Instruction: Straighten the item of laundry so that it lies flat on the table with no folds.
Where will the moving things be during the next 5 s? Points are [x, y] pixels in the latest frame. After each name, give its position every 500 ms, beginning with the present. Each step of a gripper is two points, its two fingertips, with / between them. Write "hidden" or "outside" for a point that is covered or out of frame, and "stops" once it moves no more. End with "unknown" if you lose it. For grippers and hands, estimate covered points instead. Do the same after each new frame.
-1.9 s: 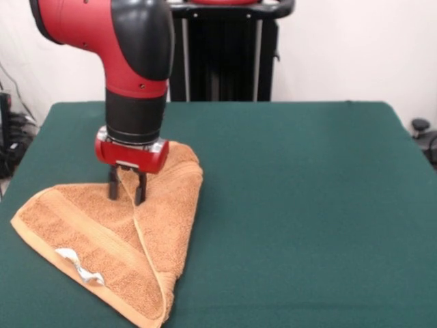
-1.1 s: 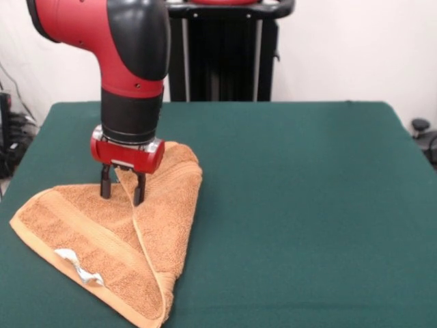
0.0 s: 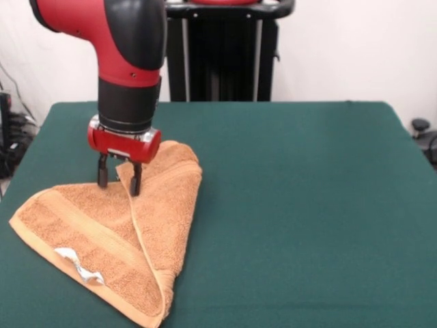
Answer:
orange towel: [122, 230] [122, 229] [122, 228] [123, 228] [125, 229] [125, 231] [125, 232] [126, 232] [139, 227] [147, 221] [153, 213]
gripper: [130, 195]/[107, 188] [131, 181]/[108, 175] [138, 182]/[116, 176] [144, 182]/[122, 176] [149, 185]/[127, 179] [144, 195]/[139, 194] [143, 198]/[143, 198] [144, 197]/[144, 197] [165, 192]/[165, 192] [186, 183]/[186, 183] [190, 161]/[190, 161]

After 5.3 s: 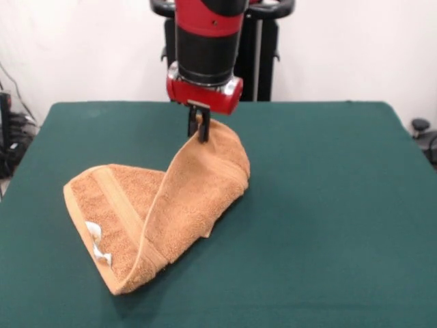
orange towel: [154, 206] [154, 216] [154, 225] [168, 229] [174, 231] [180, 234] [188, 235] [201, 237] [209, 239] [217, 240] [218, 240]
gripper: [197, 140]/[197, 140] [220, 146]/[220, 146] [252, 168]/[252, 168] [268, 196]/[268, 196] [271, 223]/[271, 223] [286, 245]/[286, 245] [306, 246]/[306, 246] [320, 251]/[320, 251] [329, 256]/[329, 256] [361, 257]/[338, 244] [373, 252]/[349, 239]

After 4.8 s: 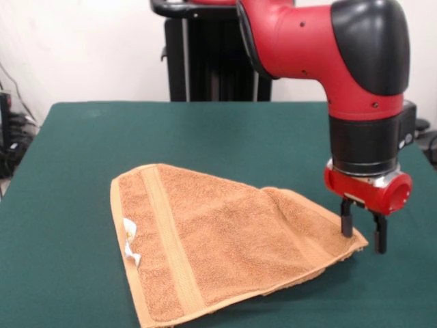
gripper: [377, 253]/[353, 240] [366, 238]/[343, 225] [359, 194]/[336, 183] [298, 167]/[280, 157] [254, 156]/[238, 147] [244, 161]/[228, 152] [251, 169]/[234, 161] [252, 170]/[235, 163] stops

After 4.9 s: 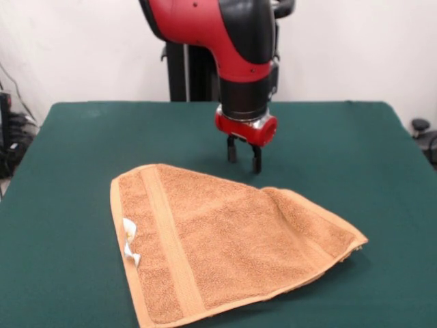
gripper: [252, 172]/[235, 164] [252, 173]/[235, 164] [252, 174]/[235, 164] [254, 175]/[237, 165] [267, 171]/[248, 161] [270, 167]/[249, 157] [253, 216]/[232, 205] [250, 228]/[228, 216] stops

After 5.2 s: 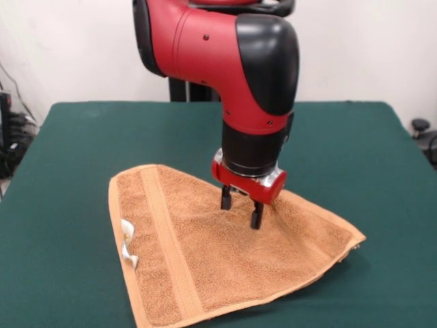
orange towel: [216, 243] [215, 242] [215, 242] [215, 242] [215, 242] [217, 244] [221, 244] [225, 244] [227, 243] [224, 243] [217, 244]
gripper: [249, 228]/[228, 216] [250, 222]/[229, 210] [257, 198]/[237, 187] [257, 200]/[238, 188] [254, 212]/[234, 200] [255, 214]/[236, 202] [268, 216]/[248, 203] [270, 216]/[251, 203] [260, 208]/[260, 208] [262, 205]/[261, 205] [247, 211]/[246, 210]

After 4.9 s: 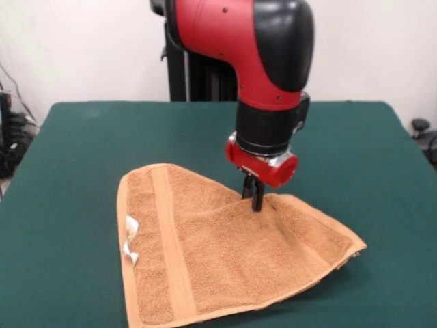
orange towel: [218, 244] [210, 246] [210, 245] [199, 252] [178, 263] [165, 248] [152, 248] [152, 261] [154, 264] [153, 267] [154, 273]
gripper: [251, 208]/[250, 208] [241, 211]/[240, 211] [240, 205]/[239, 205] [226, 212]/[225, 212] [201, 226]/[201, 225] [193, 192]/[192, 192] [157, 188]/[157, 188] [152, 218]/[151, 217] [166, 226]/[165, 226] [170, 239]/[170, 239] [174, 254]/[173, 253]

